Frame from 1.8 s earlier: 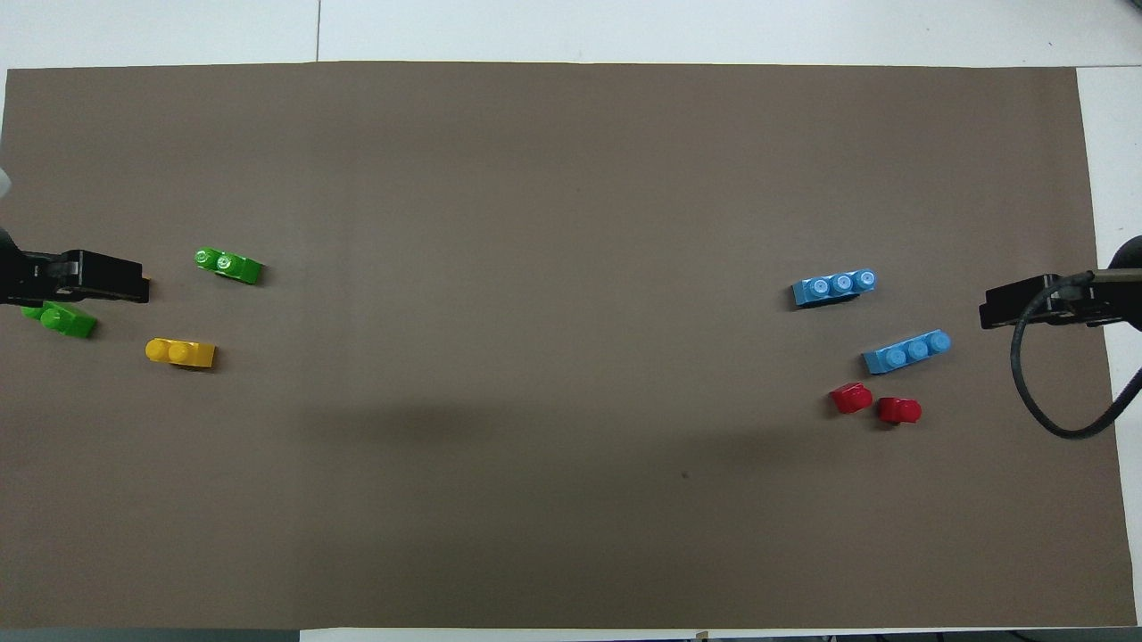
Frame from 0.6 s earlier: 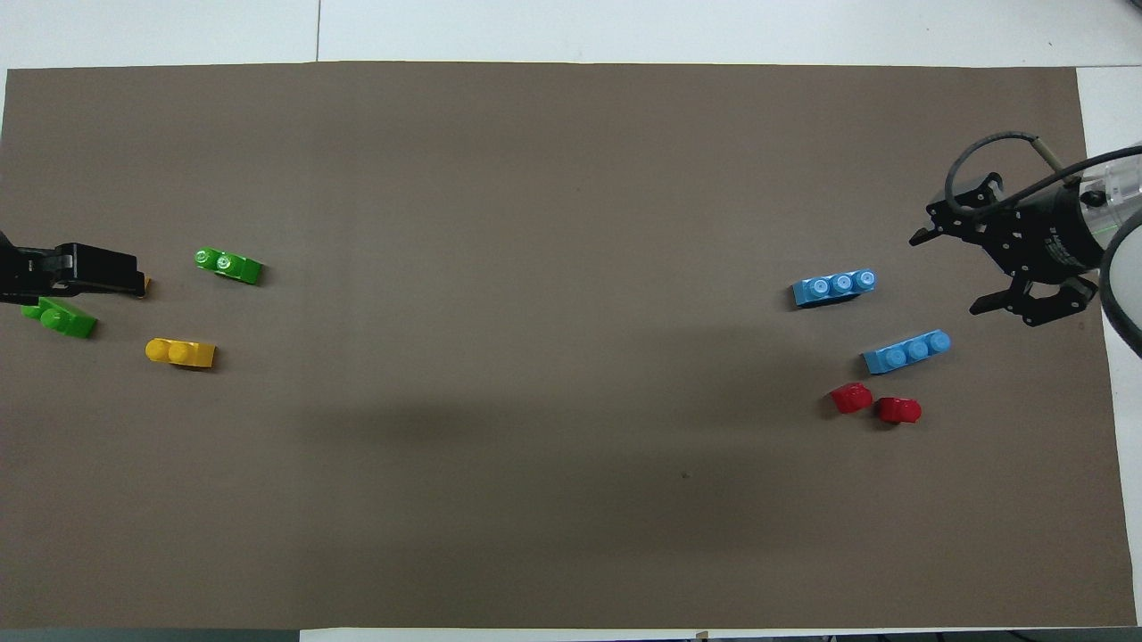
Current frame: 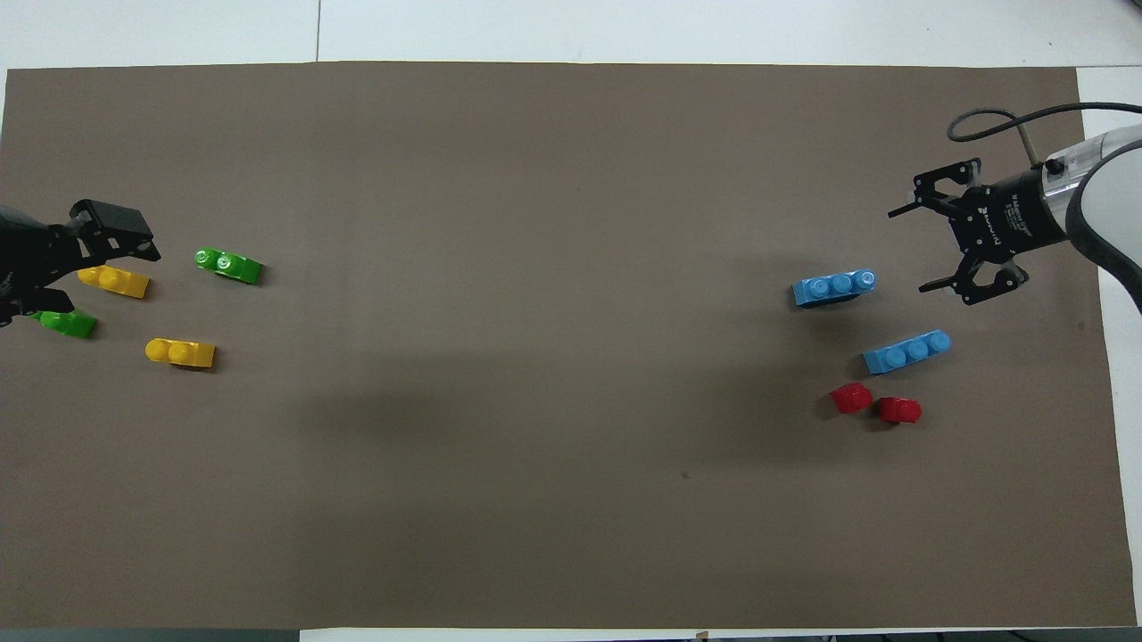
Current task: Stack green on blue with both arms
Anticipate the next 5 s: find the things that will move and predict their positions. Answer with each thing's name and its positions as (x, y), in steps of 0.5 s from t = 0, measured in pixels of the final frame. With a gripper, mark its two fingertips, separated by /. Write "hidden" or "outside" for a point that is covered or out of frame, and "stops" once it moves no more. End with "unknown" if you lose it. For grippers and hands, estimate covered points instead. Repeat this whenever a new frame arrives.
green brick: (228, 266) (228, 266) (228, 266) (228, 266) (228, 266) (228, 259) (237, 248) (267, 242) (352, 253) (461, 291) (490, 317)
long blue brick: (833, 287) (833, 287) (833, 287) (833, 287) (833, 287) (836, 281) (769, 259) (641, 245) (537, 307) (526, 325) (528, 328)
robot's left gripper: (145, 250)/(64, 298) (162, 215)/(113, 280) (176, 211)/(148, 275) (193, 209)/(184, 272) (211, 221)/(205, 278) (210, 240)/(207, 262) (208, 227)/(203, 251) (245, 223)/(237, 249) (328, 237)/(326, 264) (444, 280)/(445, 306) (478, 312)/(479, 337)
robot's right gripper: (922, 284)/(894, 216) (909, 281)/(892, 216) (879, 305)/(861, 243) (871, 308)/(852, 248) (862, 311)/(844, 252) (848, 301)/(838, 268) (839, 248)/(832, 224) (635, 256)/(632, 230) (558, 316)/(556, 291) (545, 336)/(544, 312) (542, 340)/(542, 317)

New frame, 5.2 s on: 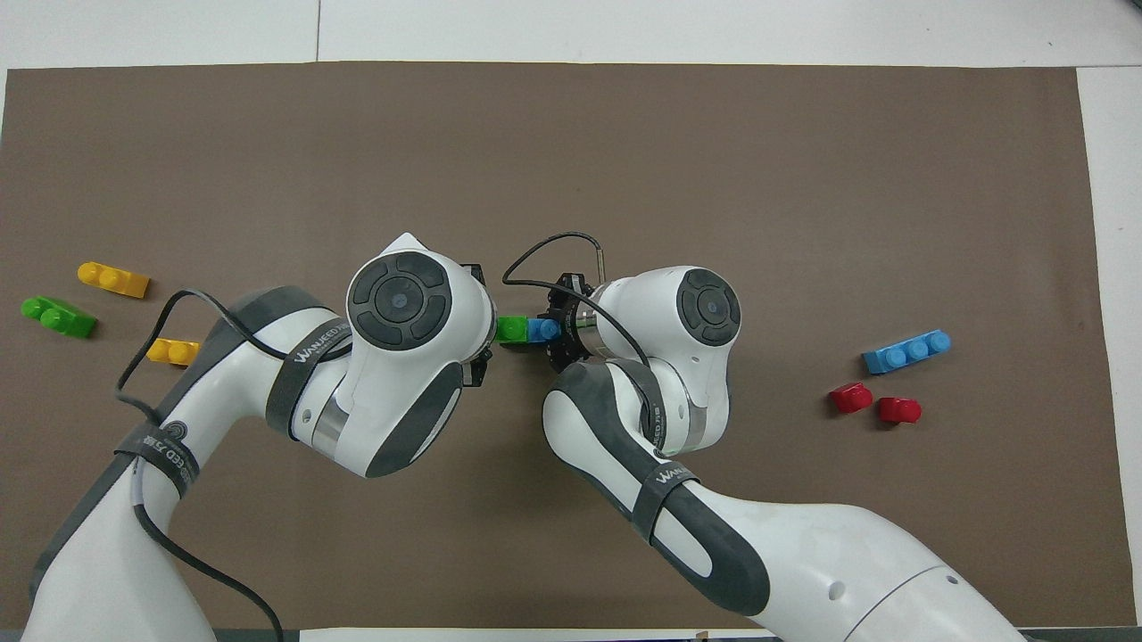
robot's left gripper: (480, 315)/(480, 340) (484, 314)/(484, 338) (487, 313)/(487, 338) (490, 313)/(490, 338) (495, 315)/(495, 339) (485, 294)/(486, 332) (394, 228)/(388, 300) (277, 188)/(249, 260) (221, 182)/(161, 241) (146, 211)/(54, 244) (117, 283)/(9, 291)
robot's right gripper: (544, 341)/(544, 318) (546, 342)/(545, 319) (548, 342)/(548, 320) (548, 342)/(548, 319) (548, 342)/(548, 319) (549, 345)/(549, 311) (587, 338)/(587, 277) (737, 312)/(719, 246) (918, 311)/(861, 252) (1055, 271)/(963, 254) (1082, 262)/(985, 258)

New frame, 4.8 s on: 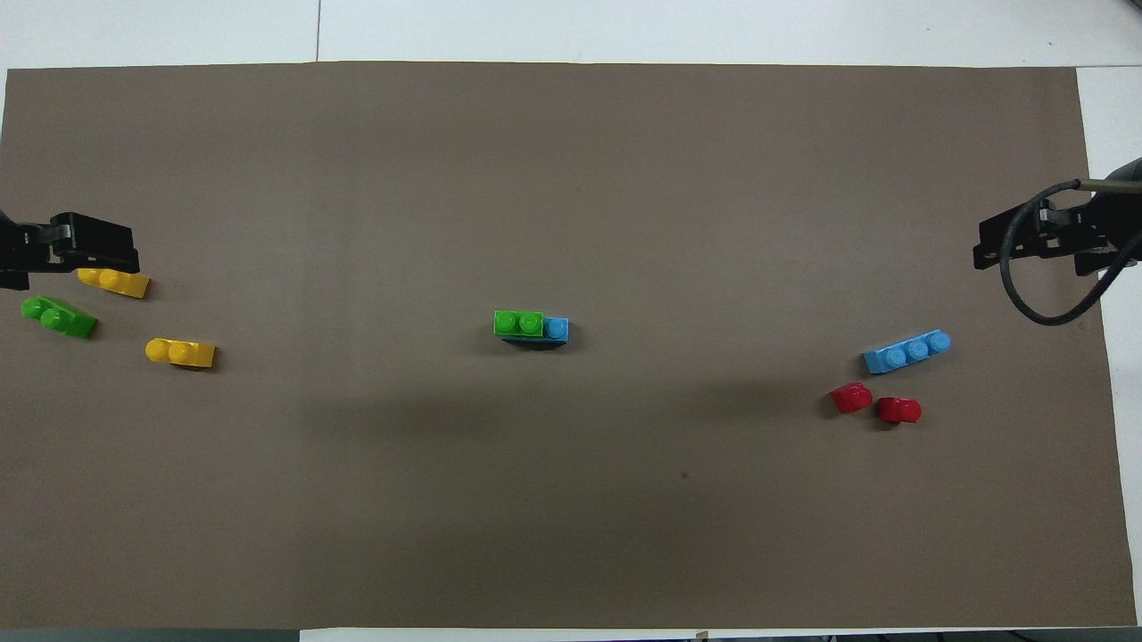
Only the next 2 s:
robot's left gripper: (127, 257)/(23, 274) (120, 286)/(14, 289) (124, 284)/(19, 286) (123, 283)/(17, 285) (136, 282)/(34, 285)
robot's right gripper: (1077, 264)/(981, 258) (1084, 257)/(987, 253) (1085, 246)/(988, 241) stops

